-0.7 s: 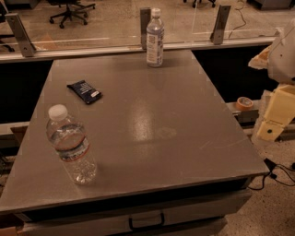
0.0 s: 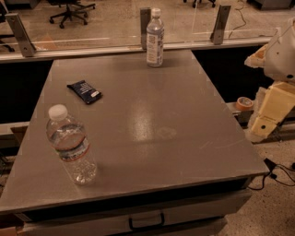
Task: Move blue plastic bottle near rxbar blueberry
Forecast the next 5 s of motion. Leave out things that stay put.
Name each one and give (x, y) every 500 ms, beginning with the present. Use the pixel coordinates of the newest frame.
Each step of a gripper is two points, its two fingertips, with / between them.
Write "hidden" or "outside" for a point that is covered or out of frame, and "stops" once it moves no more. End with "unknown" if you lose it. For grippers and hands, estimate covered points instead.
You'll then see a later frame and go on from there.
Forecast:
clear plastic bottle with white and blue label: (155, 39) (155, 39) (155, 39) (155, 39) (155, 39) (155, 39) (155, 39) (155, 39) (156, 39) (158, 37) (159, 33)
robot gripper: (251, 139)/(245, 63) (229, 122)/(231, 53) (208, 105)/(217, 42) (187, 88)/(205, 34) (169, 69)/(196, 31) (153, 52)/(185, 27) (141, 46)/(172, 25) (133, 44)/(163, 26) (141, 41)/(161, 30) (150, 37)/(160, 31) (150, 34)/(160, 27)

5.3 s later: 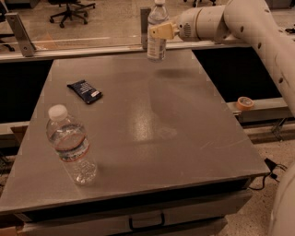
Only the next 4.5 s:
clear plastic bottle with white and blue label: (158, 31) (148, 35) (131, 45) (121, 56) (114, 64) (112, 66) (110, 67) stops
robot gripper: (149, 31)/(159, 25) (139, 37)/(149, 29) (123, 48)/(133, 40) (113, 59)/(123, 50) (106, 66)/(116, 56) (103, 69)/(113, 59) (102, 74)/(119, 57) (102, 79)/(129, 51) (119, 73)/(150, 41) (162, 38)/(188, 16)

